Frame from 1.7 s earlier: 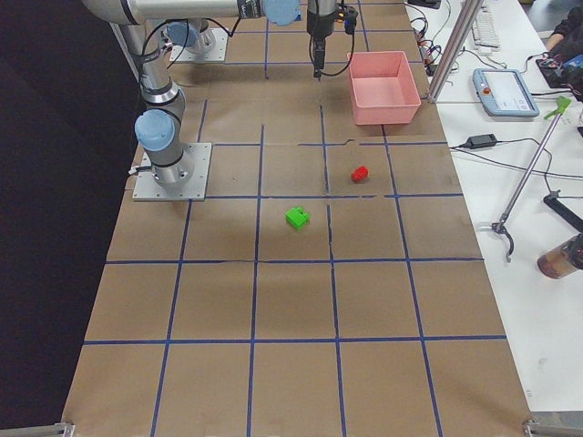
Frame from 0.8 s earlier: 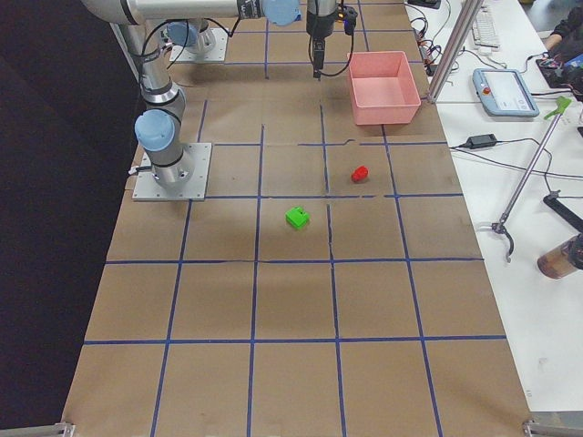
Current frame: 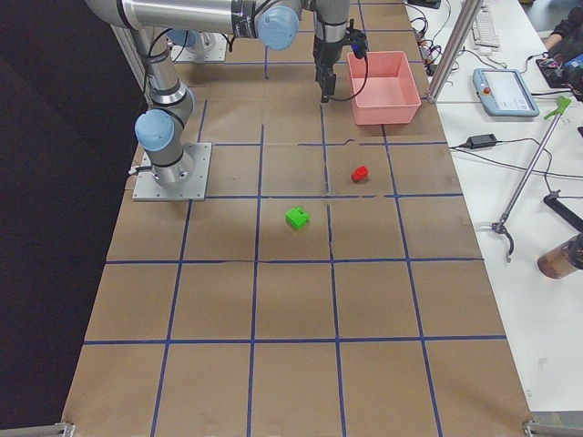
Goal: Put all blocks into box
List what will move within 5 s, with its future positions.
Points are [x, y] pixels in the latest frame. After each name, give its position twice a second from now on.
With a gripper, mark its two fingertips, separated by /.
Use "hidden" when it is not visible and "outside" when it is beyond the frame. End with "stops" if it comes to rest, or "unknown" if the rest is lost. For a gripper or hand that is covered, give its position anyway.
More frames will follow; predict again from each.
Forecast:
green block: [297, 218] [297, 218] [297, 218] [297, 218] [297, 218] [297, 218] [297, 218] [298, 218] [299, 219] [300, 220] [318, 196]
robot's left gripper: outside outside outside outside outside outside outside/[307, 4] [300, 4]/[303, 13] [299, 8]/[302, 17] [297, 11]/[300, 20] [294, 15]/[297, 22]
robot's right gripper: [319, 84]/[325, 104] [309, 129]/[325, 150] [295, 167]/[314, 188] [296, 190]/[313, 209] [297, 197]/[312, 217] [297, 203]/[312, 223] [293, 203]/[308, 223] [295, 207]/[307, 222] [297, 210]/[308, 222] [301, 212]/[311, 224] [322, 204]/[332, 218]

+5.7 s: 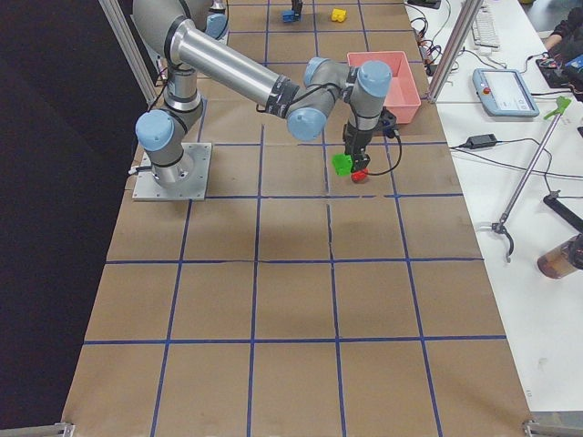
green block: [343, 164] [343, 142] [343, 134] [343, 134] [344, 134] [344, 133] [352, 123] [363, 109] [373, 96] [382, 102] [390, 107]
blue block: [291, 15] [299, 6] hidden hidden hidden hidden hidden [383, 86] stops
robot's left gripper: [295, 16]/[297, 22] [301, 5]/[303, 11] [325, 1]/[329, 7] [351, 13]/[357, 18] [379, 35]/[387, 39] [384, 51]/[394, 54] [379, 52]/[393, 58] [363, 26]/[371, 34] [342, 5]/[343, 15] outside/[330, 8] [341, 5]/[334, 15]
robot's right gripper: [348, 157]/[354, 172] [351, 132]/[354, 146] [351, 128]/[354, 142] [351, 128]/[354, 142] [351, 128]/[354, 142] [351, 128]/[354, 142] [353, 127]/[356, 141] [368, 111]/[371, 125] [379, 82]/[382, 95] [382, 77]/[385, 89] [386, 77]/[389, 91]

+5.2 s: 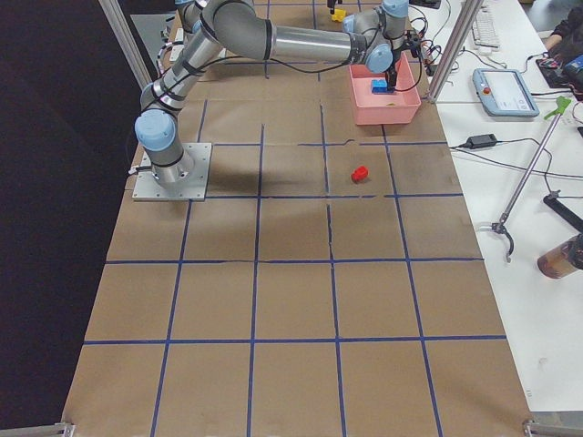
red block: [360, 174] [360, 174] [360, 174] [360, 174] [360, 174] [360, 174] [360, 174] [360, 174] [360, 174] [367, 157] [378, 132]
yellow block: [339, 15] [339, 15] [339, 15] [340, 14] [341, 13] [355, 17] [369, 21] [379, 32] [378, 59] [376, 69] [373, 71]
robot's left gripper: [341, 7]/[334, 16] [341, 11]/[334, 19] [342, 12]/[335, 21] [341, 15]/[336, 21] [342, 13]/[338, 19] [352, 10]/[352, 16] [368, 17]/[372, 22] [379, 36]/[387, 38] [378, 48]/[390, 51] [376, 39]/[389, 42] [356, 9]/[362, 17]
robot's right gripper: [386, 73]/[389, 90] [380, 74]/[383, 92] [375, 104]/[385, 124] [364, 136]/[377, 157] [357, 156]/[372, 173] [350, 166]/[364, 183] [348, 172]/[358, 185] [353, 174]/[359, 182] [354, 175]/[359, 180] [359, 173]/[364, 179] [377, 154]/[381, 160]

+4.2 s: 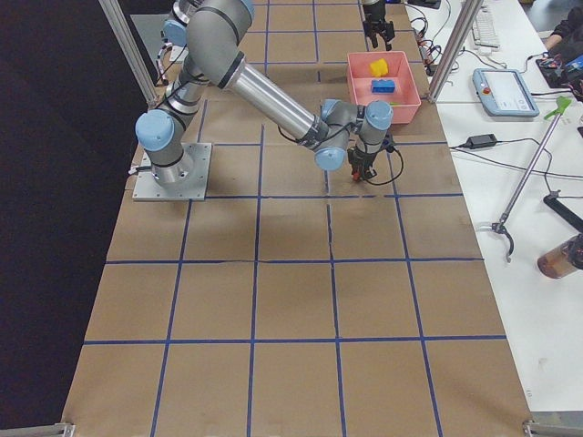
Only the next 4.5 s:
red block: [360, 174] [371, 149] [382, 124] [393, 98] [385, 100] [378, 102] [373, 104] stops
robot's left gripper: [377, 47]/[391, 50] [374, 29]/[385, 34] outside/[348, 8] outside outside outside outside stops
robot's right gripper: [354, 175]/[359, 180] [365, 169]/[370, 175] [382, 139]/[385, 145] [382, 89]/[383, 95] [377, 78]/[377, 84] [378, 75]/[379, 88] [378, 63]/[377, 81] [361, 66]/[362, 83] [323, 66]/[323, 83] [310, 65]/[309, 83]

